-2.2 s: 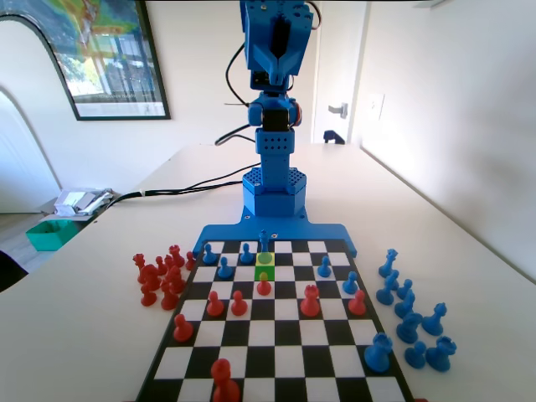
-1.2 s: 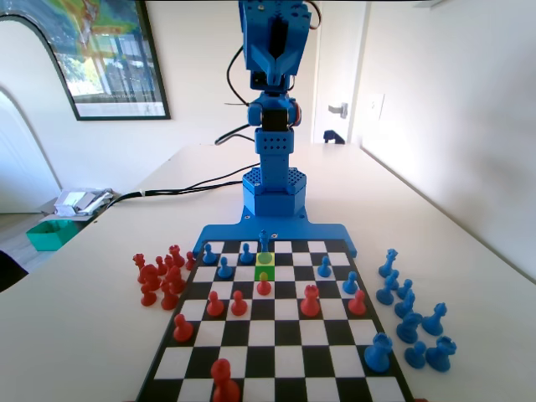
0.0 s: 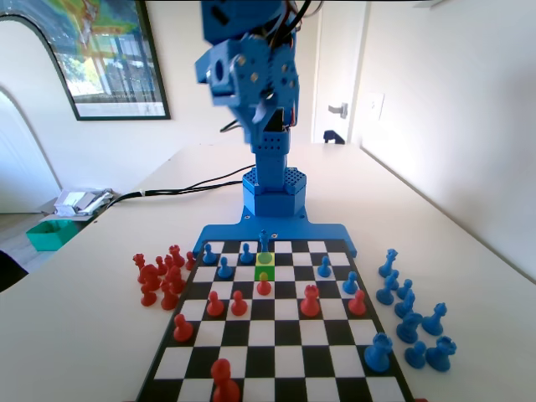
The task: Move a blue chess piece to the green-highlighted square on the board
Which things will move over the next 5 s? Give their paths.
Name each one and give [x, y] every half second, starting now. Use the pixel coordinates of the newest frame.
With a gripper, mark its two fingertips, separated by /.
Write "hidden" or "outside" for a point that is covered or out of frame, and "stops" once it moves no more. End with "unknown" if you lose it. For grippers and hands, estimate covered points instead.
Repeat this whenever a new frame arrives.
gripper: [247, 171]/[247, 171] [236, 224]/[240, 222] [255, 241]/[263, 237] [256, 249]/[264, 245] [263, 252]/[271, 247] [263, 259]/[271, 255] [263, 263]/[270, 259] [261, 263]/[264, 261] [263, 264]/[266, 262] [260, 274]/[263, 273] [258, 283]/[262, 281]

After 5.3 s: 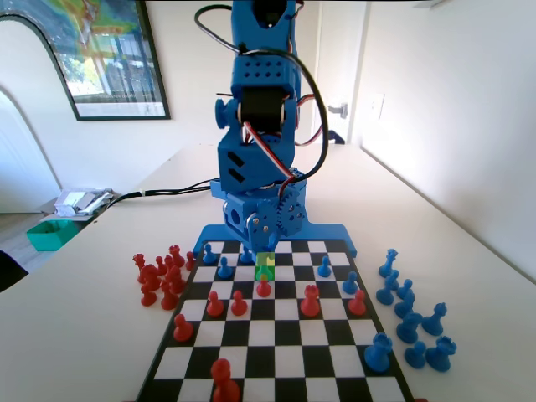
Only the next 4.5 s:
gripper: [258, 283]/[262, 281] [259, 280]/[263, 278] [259, 281]/[267, 277] [259, 275]/[272, 268] [263, 249]/[263, 249] [262, 172]/[262, 172] [268, 121]/[268, 121] [271, 119]/[271, 119] [270, 102]/[270, 102] [270, 102]/[270, 102]

